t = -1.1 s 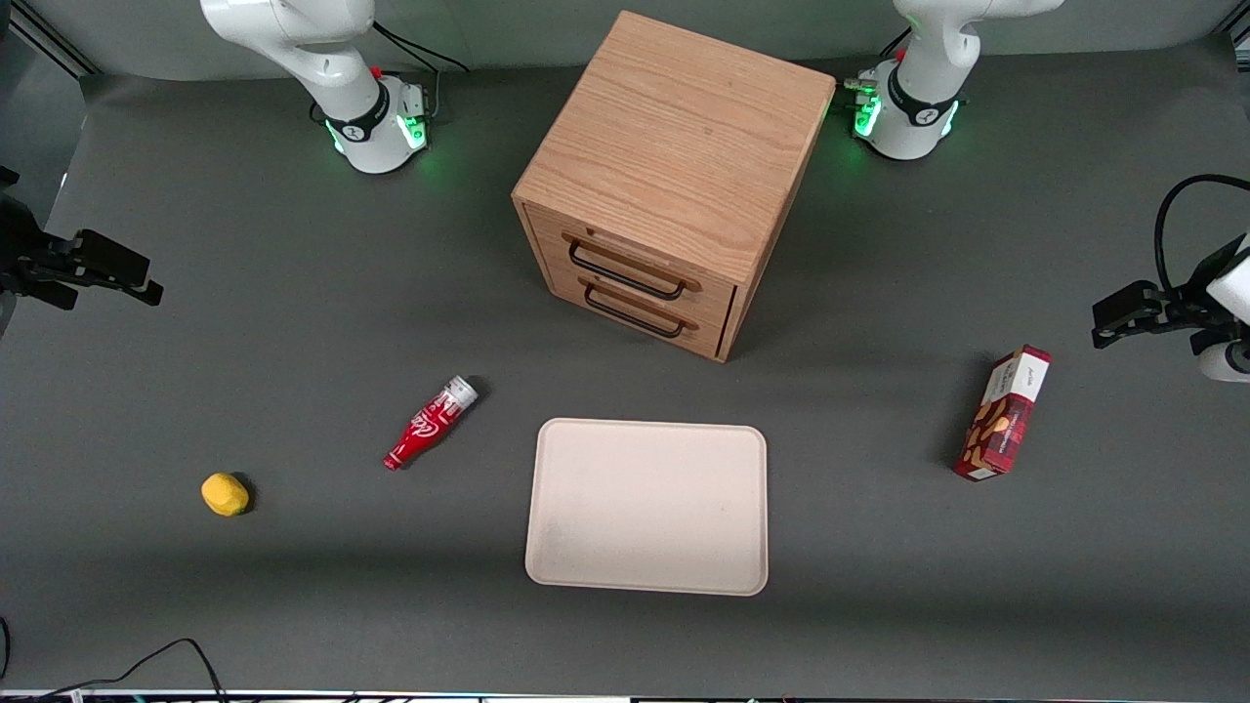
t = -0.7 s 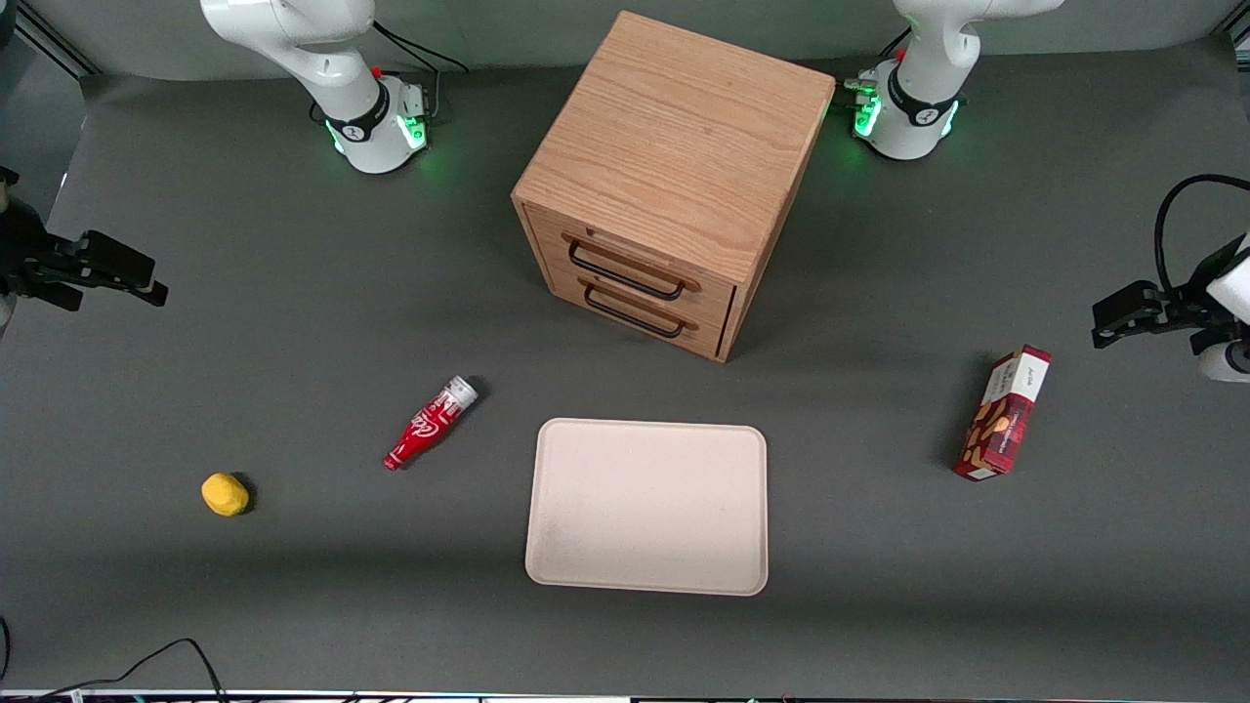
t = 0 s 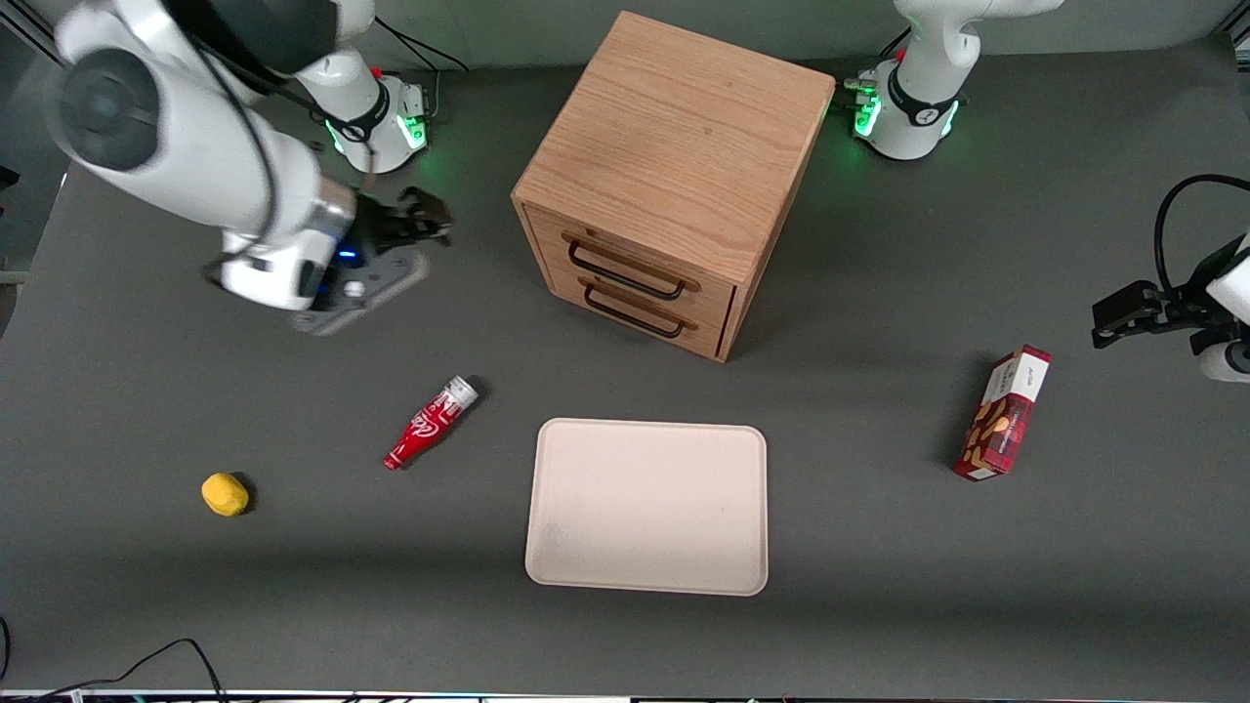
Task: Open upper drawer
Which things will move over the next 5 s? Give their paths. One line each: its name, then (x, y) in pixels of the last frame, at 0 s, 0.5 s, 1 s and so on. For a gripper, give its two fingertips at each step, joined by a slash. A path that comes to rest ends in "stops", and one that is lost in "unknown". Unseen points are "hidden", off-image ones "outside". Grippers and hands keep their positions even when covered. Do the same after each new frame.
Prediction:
upper wooden drawer with black handle: (668, 184) (668, 184) (668, 184) (668, 184) (668, 184) (660, 199) (644, 232) (622, 277) (600, 319) (596, 329) (596, 330)
gripper: (368, 281)/(433, 244) (505, 300)/(555, 255) (563, 319)/(608, 278) (580, 305)/(624, 265) (584, 310)/(627, 271) (576, 330)/(620, 288) (550, 366)/(596, 323) (506, 408)/(553, 363) (467, 449)/(516, 403) (451, 466)/(501, 420) (470, 421)/(530, 391)

